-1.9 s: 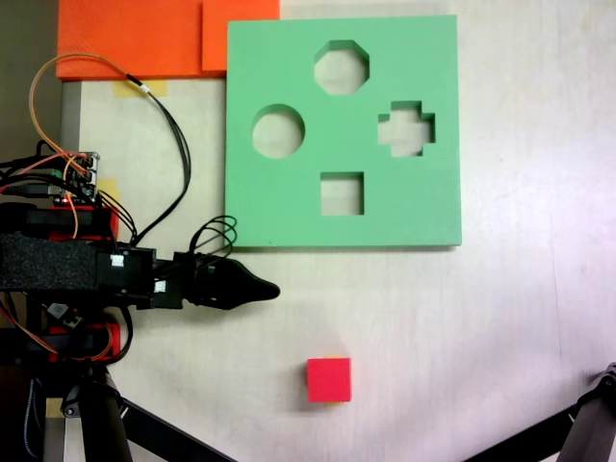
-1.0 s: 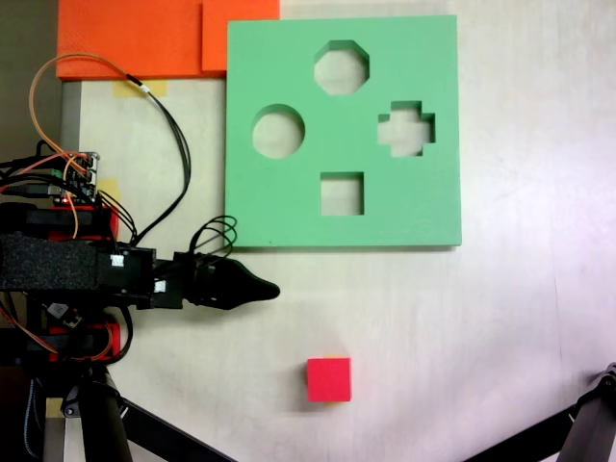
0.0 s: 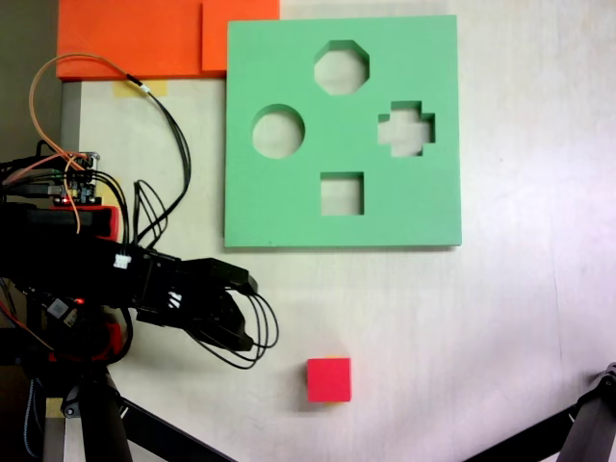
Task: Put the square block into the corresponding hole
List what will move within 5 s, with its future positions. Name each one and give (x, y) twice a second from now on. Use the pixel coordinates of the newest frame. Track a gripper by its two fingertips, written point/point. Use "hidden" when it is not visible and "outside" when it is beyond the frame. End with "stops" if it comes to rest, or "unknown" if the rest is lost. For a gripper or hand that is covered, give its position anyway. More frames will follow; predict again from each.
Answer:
red square block: (329, 380) (329, 380) (329, 380) (329, 380) hidden hidden hidden hidden (322, 237) (331, 206) (336, 197)
gripper: (256, 328)/(223, 295) (300, 370)/(233, 303) (323, 391)/(256, 318) (344, 402)/(282, 331) (344, 389)/(291, 332) (319, 368)/(284, 330) (311, 361)/(283, 328) (314, 357)/(283, 323) (319, 253)/(277, 231) (333, 227)/(290, 207) (335, 213)/(292, 196)

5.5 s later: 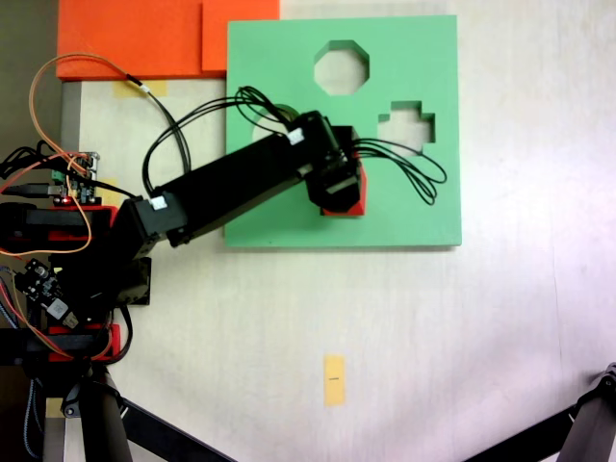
gripper: (347, 207)/(304, 190) (346, 197)/(303, 182) (346, 196)/(303, 182) (339, 204)/(296, 188) (339, 208)/(297, 192) (361, 223)/(289, 193) (365, 214)/(267, 191) (313, 327)/(255, 292) (296, 284)/(261, 280) (275, 279)/(236, 280) (274, 280)/(235, 280)

